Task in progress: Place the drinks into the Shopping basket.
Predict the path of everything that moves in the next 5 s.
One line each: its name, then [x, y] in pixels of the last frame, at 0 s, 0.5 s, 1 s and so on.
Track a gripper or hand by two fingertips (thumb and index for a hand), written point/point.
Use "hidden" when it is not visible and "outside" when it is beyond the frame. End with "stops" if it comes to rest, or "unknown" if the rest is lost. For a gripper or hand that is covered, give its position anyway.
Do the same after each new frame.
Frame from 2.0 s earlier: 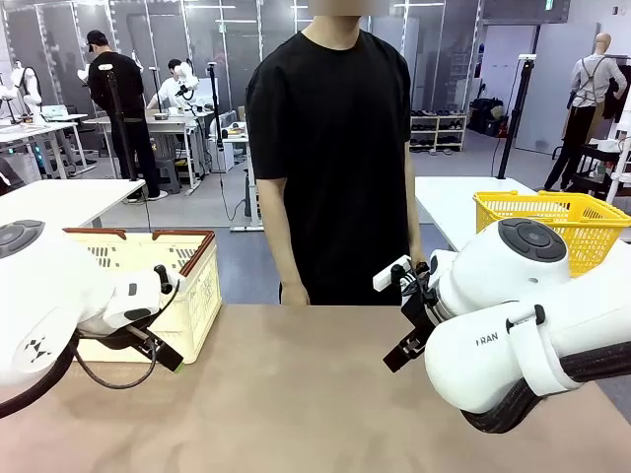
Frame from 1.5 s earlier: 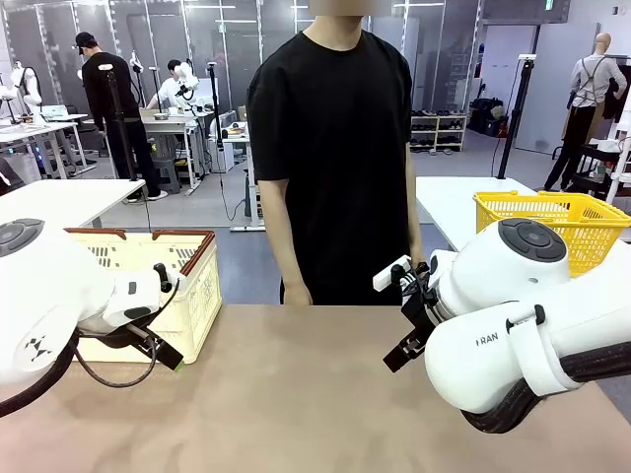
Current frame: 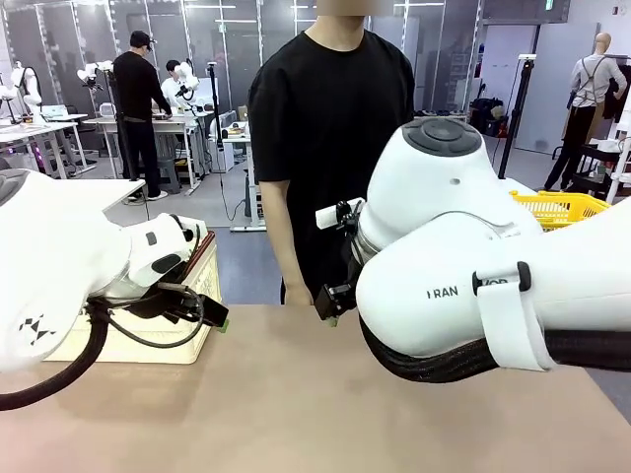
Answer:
green soda can: hidden hidden hidden hidden hidden hidden hidden [431, 210] [334, 301] [312, 361] [313, 364]
hand on the left: [313, 310]/[304, 324] [313, 310]/[304, 324] [314, 310]/[306, 324] [368, 300]/[364, 312] [477, 232]/[483, 244] [526, 185]/[535, 196] [510, 175]/[518, 188] [429, 196]/[440, 221] [332, 281]/[330, 308] [321, 332]/[307, 354] [339, 319]/[311, 326]
hand on the right: outside outside [413, 271]/[418, 283] outside outside outside outside [417, 276]/[418, 286] [408, 276]/[411, 288] [399, 265]/[401, 275] [410, 263]/[414, 275]
robot's left gripper: [224, 324]/[182, 314] [227, 328]/[184, 315] [179, 338]/[139, 326] [166, 363]/[127, 354] stops
robot's right gripper: [381, 303]/[334, 318] [389, 303]/[341, 321] [440, 337]/[396, 357] [457, 355]/[410, 361] stops

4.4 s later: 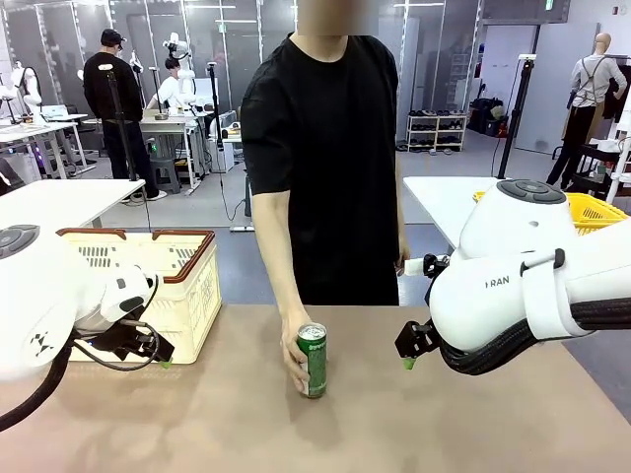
hand on the left: [317, 335]/[307, 360] [336, 322]/[310, 332] [345, 302]/[343, 311] [345, 299]/[343, 311] [342, 290]/[338, 300] [297, 295]/[292, 307] [277, 297]/[272, 307] [280, 297]/[275, 309] [283, 298]/[277, 311] [295, 297]/[290, 309] [316, 296]/[311, 309]
hand on the right: [397, 265]/[398, 275] [408, 263]/[411, 275] [418, 262]/[422, 274] [421, 264]/[425, 275] [418, 266]/[420, 279] [398, 279]/[399, 290] [385, 277]/[385, 289] [386, 273]/[386, 284] [387, 269]/[388, 279] [394, 265]/[395, 275] [405, 261]/[409, 272]
robot's left gripper: [167, 363]/[128, 354] [167, 363]/[128, 354] [168, 363]/[129, 354] [228, 360]/[189, 346] [302, 300]/[260, 291] [328, 303]/[286, 293] [326, 300]/[285, 290] [329, 325]/[289, 313] [338, 346]/[299, 334] [335, 351]/[295, 340] [327, 355]/[299, 347]

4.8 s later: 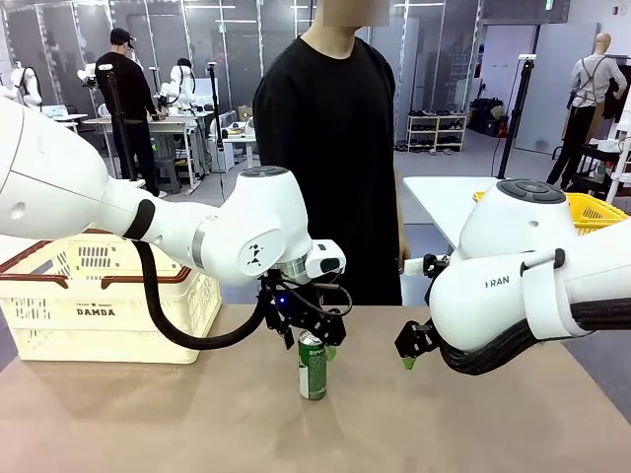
green soda can: [313, 364] [314, 365] [314, 365] [281, 325] [249, 285] [210, 244] [156, 205] [155, 206] [151, 211] [127, 219] [125, 234]
green soda can: hidden hidden hidden hidden hidden [501, 171] [412, 174] [377, 187] [364, 191] [351, 195] [342, 199]
hand on the left: [306, 297]/[301, 309] [332, 296]/[327, 309] [326, 299]/[320, 310] [331, 298]/[325, 309] [336, 296]/[330, 307] [351, 271]/[349, 284] [392, 174]/[406, 198] [367, 184]/[381, 201] [362, 191]/[368, 200] [350, 194]/[355, 201] [341, 196]/[346, 203]
hand on the right: [400, 265]/[402, 275] [413, 255]/[419, 268] [469, 196]/[487, 195] [486, 184]/[507, 179] [503, 173]/[527, 162] [499, 164]/[525, 154] [421, 164]/[445, 174] [383, 169]/[407, 180] [364, 174]/[385, 181] [349, 178]/[369, 185] [357, 197]/[367, 209]
robot's left gripper: [330, 353]/[296, 343] [323, 358]/[302, 351] [314, 357]/[308, 355] [321, 350]/[297, 342] [283, 301]/[259, 294] [224, 239]/[195, 235] [162, 191]/[131, 194] [165, 195]/[134, 198] [163, 198]/[133, 201] [132, 209]/[102, 210] [138, 224]/[112, 225]

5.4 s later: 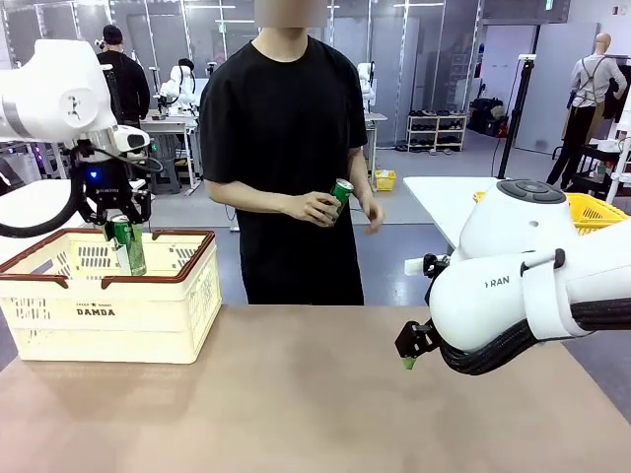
green soda can: [128, 247] [132, 272] [134, 288] [133, 297] [133, 303] stops
green soda can: [336, 202] [337, 206] [341, 208] [349, 209] [358, 210] [368, 211] [368, 213] [389, 232] hidden [514, 391] [514, 389]
hand on the left: [334, 198]/[340, 205] [336, 200]/[342, 207] [340, 201]/[347, 208] [347, 202]/[354, 209] [357, 204]/[364, 211] [367, 204]/[375, 212] [366, 206]/[374, 216] [384, 223]/[394, 237] [434, 273]/[440, 291] [486, 343]/[495, 368] [480, 354]/[490, 379]
hand on the right: [368, 215]/[369, 232] [364, 244]/[369, 257] [369, 259]/[373, 272] [378, 264]/[382, 277] [389, 268]/[393, 280] [400, 270]/[403, 282] [397, 269]/[401, 281] [399, 266]/[402, 277] [411, 258]/[414, 271] outside outside
robot's left gripper: [137, 238]/[112, 238] [142, 264]/[118, 265] [147, 283]/[125, 283] [146, 291]/[124, 291] [144, 301]/[122, 300] [147, 301]/[112, 300] [144, 289]/[106, 289] [144, 295]/[107, 294] [145, 294]/[107, 293] [140, 270]/[102, 268] [122, 264]/[80, 260]

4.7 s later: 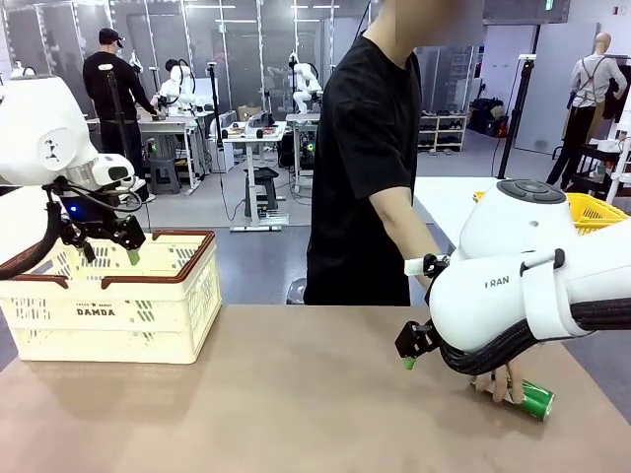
blue drink can: hidden hidden hidden hidden hidden hidden hidden [461, 167] [384, 187] [361, 193] [338, 199]
hand on the left: [506, 371]/[518, 401] [463, 342]/[472, 364] [420, 312]/[426, 326] [392, 289]/[391, 299] [371, 283]/[371, 292] [355, 287]/[357, 296] [361, 272]/[364, 280] [376, 230]/[380, 238] [377, 181]/[383, 190] [354, 187]/[362, 198] [332, 193]/[340, 206]
hand on the right: outside outside outside [485, 180]/[497, 184] [516, 192]/[534, 189] [528, 208]/[550, 205] [508, 181]/[531, 176] [461, 157]/[484, 156] [390, 174]/[409, 189] [364, 175]/[382, 191] [338, 177]/[354, 192]
robot's left gripper: [134, 262]/[95, 260] [113, 271]/[70, 265] [89, 301]/[51, 289] stops
robot's right gripper: [456, 357]/[410, 362] [456, 357]/[410, 362] [456, 357]/[410, 362] [461, 357]/[415, 363] [540, 341]/[501, 357] [564, 334]/[537, 356] [557, 339]/[533, 362] [536, 358]/[522, 384] [536, 367]/[526, 394] [526, 381]/[517, 404] [521, 384]/[516, 397]

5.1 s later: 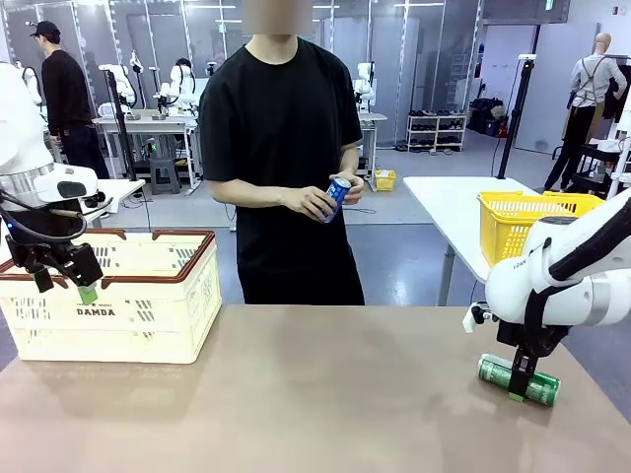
green soda can: [519, 379] [517, 376] [515, 373] [510, 374] [506, 377] [505, 377] [505, 377] [505, 377] [505, 377] [500, 376] [483, 369]
blue drink can: [333, 200] [337, 200] [340, 201] [353, 200] [370, 202] [382, 202] [391, 203] [400, 204] [394, 204] [381, 204] [371, 204]
hand on the left: [327, 194]/[336, 208] [334, 194]/[340, 205] [340, 194]/[344, 203] [353, 195]/[357, 201] [371, 196]/[375, 203] [383, 197]/[388, 204] [392, 198]/[398, 205] [400, 199]/[408, 206] [394, 199]/[401, 207] [381, 199]/[388, 207] [371, 199]/[378, 207]
hand on the right: [333, 177]/[349, 192] [346, 210]/[357, 223] [360, 243]/[365, 255] [373, 258]/[375, 268] [385, 262]/[387, 272] [394, 264]/[396, 274] [402, 266]/[403, 277] [409, 268]/[410, 279] [404, 269]/[405, 280] [395, 269]/[396, 279] [386, 267]/[387, 278]
robot's right gripper: [521, 386]/[517, 396] [519, 387]/[517, 392] [516, 381]/[511, 392] [511, 386]/[506, 398] [510, 374]/[499, 398] [511, 368]/[499, 393] [520, 362]/[508, 387] [521, 370]/[509, 395] [517, 379]/[509, 393] [514, 383]/[510, 390] [479, 362]/[469, 377]

